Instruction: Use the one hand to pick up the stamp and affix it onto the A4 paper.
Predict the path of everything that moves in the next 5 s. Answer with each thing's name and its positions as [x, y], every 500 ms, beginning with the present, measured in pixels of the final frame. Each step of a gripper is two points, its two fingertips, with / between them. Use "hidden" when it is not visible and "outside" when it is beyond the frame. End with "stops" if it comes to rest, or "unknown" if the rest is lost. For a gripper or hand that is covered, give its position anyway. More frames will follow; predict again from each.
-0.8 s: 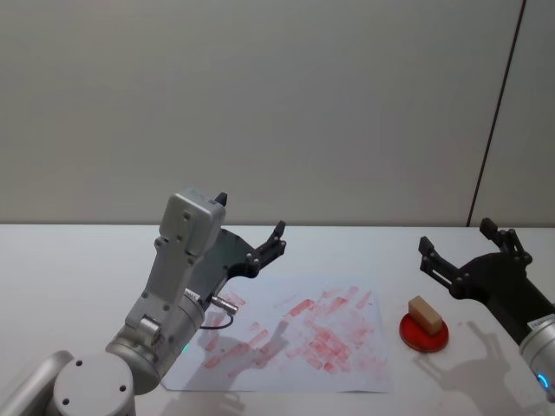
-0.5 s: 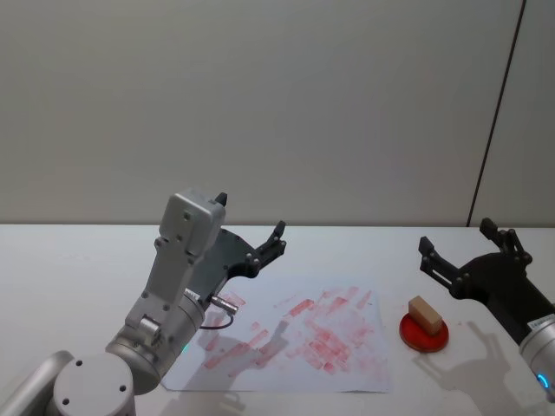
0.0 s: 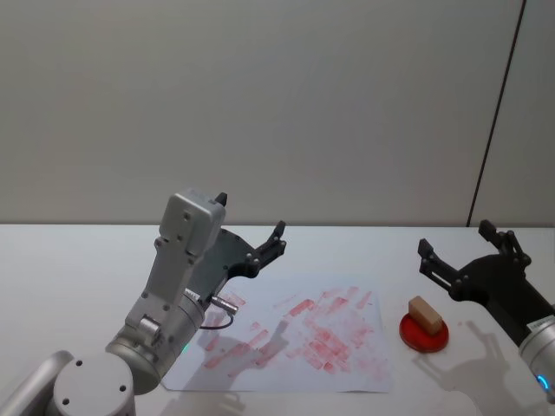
wooden block stamp: [425, 316] [425, 316] [425, 316] [425, 316] [425, 315] [425, 313] [409, 300] [387, 297] [375, 322] [374, 346] [375, 360]
robot's right gripper: [425, 246]/[482, 227] [419, 271]/[471, 248] [411, 301]/[459, 276] [403, 319]/[448, 293] [407, 316]/[435, 299] [415, 307]/[425, 301] [405, 287]/[415, 281] [373, 289]/[383, 282] [362, 316]/[371, 308] [361, 341]/[370, 333] [364, 358]/[373, 350]

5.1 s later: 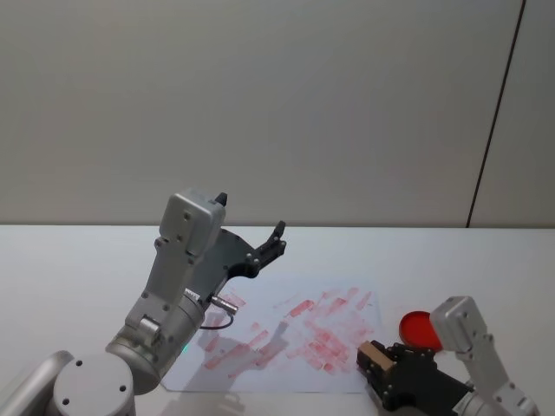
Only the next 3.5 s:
wooden block stamp: [376, 362] [376, 362] [381, 311] [405, 300] [423, 299] [427, 311] [426, 318] [427, 319]
robot's right gripper: [364, 360]/[373, 351] [363, 360]/[372, 352] [368, 302]/[378, 295] [395, 276]/[406, 270] [413, 293]/[424, 287] [417, 305]/[429, 297] [408, 307]/[441, 288] [403, 269]/[450, 246]

